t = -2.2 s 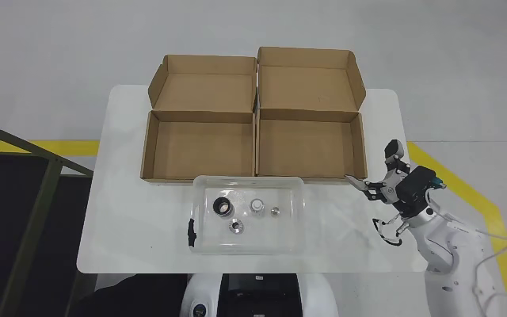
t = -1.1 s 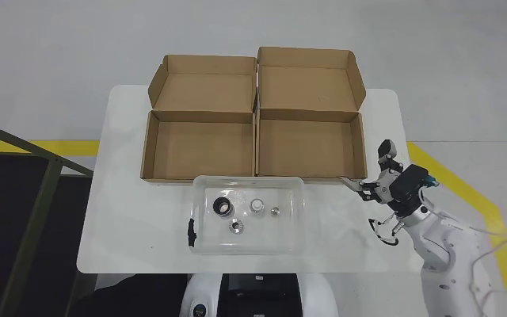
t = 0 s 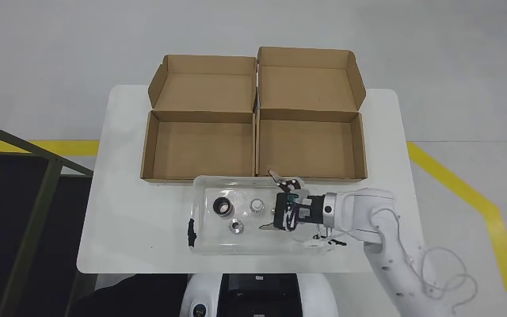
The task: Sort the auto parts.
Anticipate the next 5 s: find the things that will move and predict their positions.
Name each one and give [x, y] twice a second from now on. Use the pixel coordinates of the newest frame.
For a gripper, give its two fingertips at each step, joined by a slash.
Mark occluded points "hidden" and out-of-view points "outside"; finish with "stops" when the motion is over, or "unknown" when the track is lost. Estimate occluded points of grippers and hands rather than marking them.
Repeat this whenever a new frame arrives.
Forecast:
white spray bottle: [257, 206] [257, 206] [257, 206] [257, 206] [256, 207] [253, 203] [247, 190] [259, 167] [278, 152] [272, 153] [273, 151]
robot's right gripper: [261, 230]/[268, 173] [256, 241]/[257, 187] [255, 231]/[256, 189] [253, 220]/[254, 194] [250, 217]/[250, 200] [248, 212]/[249, 193] [240, 202]/[242, 180] [248, 180]/[252, 153] [269, 163]/[277, 132] [262, 166]/[269, 141] [260, 158]/[266, 139]

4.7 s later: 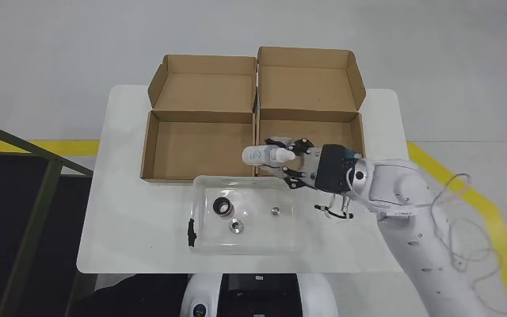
white spray bottle: [267, 155] [276, 148] [280, 143] [277, 144] stops
robot's right gripper: [259, 165]/[265, 143] [266, 150]/[273, 134] [273, 148]/[280, 135] [270, 146]/[277, 134] [269, 147]/[276, 135] [263, 161]/[287, 118] [258, 203]/[273, 147] [271, 230]/[276, 176] [274, 238]/[275, 186] [272, 235]/[272, 192] [272, 221]/[272, 201]

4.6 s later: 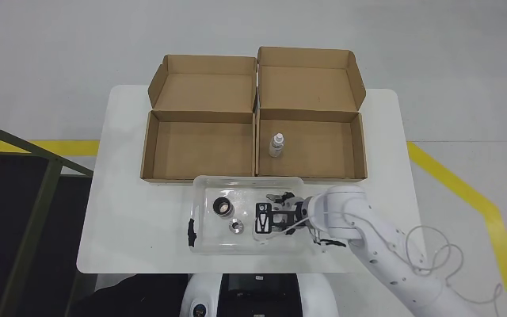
small yellowish bottle with silver cap: [275, 212] [271, 210] [267, 208] [261, 197] [254, 181] [247, 164] [258, 153] [280, 147] [273, 147] [294, 143] [303, 145]
robot's right gripper: [272, 232]/[272, 194] [272, 218]/[272, 203] [262, 214]/[262, 205] [241, 201]/[241, 192] [219, 196]/[220, 185] [226, 172]/[229, 158] [258, 151]/[264, 136] [272, 153]/[279, 137] [266, 151]/[270, 139] [285, 144]/[289, 136] [295, 147]/[299, 140]

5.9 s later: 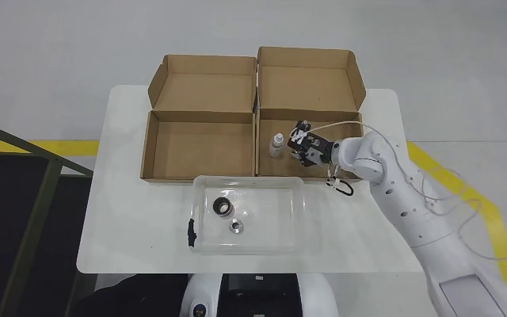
robot's right gripper: [291, 153]/[294, 147] [288, 155]/[293, 143] [283, 162]/[304, 121] [279, 179]/[300, 129] [264, 215]/[274, 159] [249, 243]/[248, 187] [248, 240]/[245, 196] [244, 241]/[239, 207] [237, 241]/[233, 214] [235, 237]/[232, 214] [233, 234]/[230, 219]

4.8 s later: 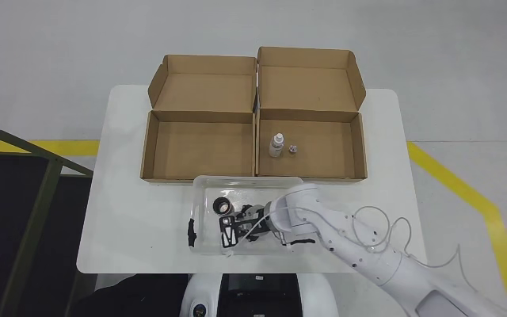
silver metal cylinder: [235, 224] [232, 221] [236, 206] [245, 182] [253, 158] [275, 139] [298, 125] [302, 121] [280, 129] [244, 152] [232, 158]
robot's right gripper: [234, 233]/[232, 219] [230, 234]/[228, 218] [227, 222]/[226, 204] [222, 199]/[224, 179] [239, 169]/[245, 146] [263, 147]/[273, 122] [289, 131]/[304, 104] [297, 128]/[312, 102] [268, 137]/[278, 113] [234, 161]/[239, 140] [224, 165]/[228, 148]

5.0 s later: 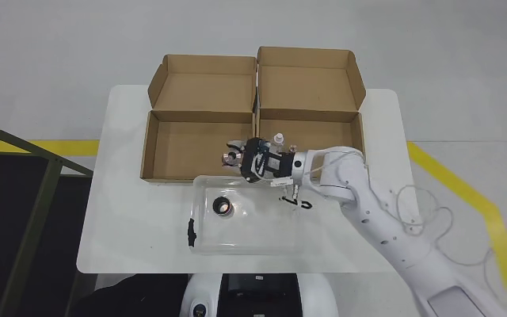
silver metal cylinder: [232, 158] [233, 158] [234, 157] [234, 158] [235, 158] hidden hidden [245, 172] stops
robot's right gripper: [224, 165]/[228, 148] [224, 161]/[228, 146] [226, 162]/[231, 148] [227, 163]/[231, 150] [226, 166]/[232, 150] [218, 164]/[223, 145] [212, 188]/[215, 164] [216, 220]/[215, 192] [220, 226]/[220, 189] stops

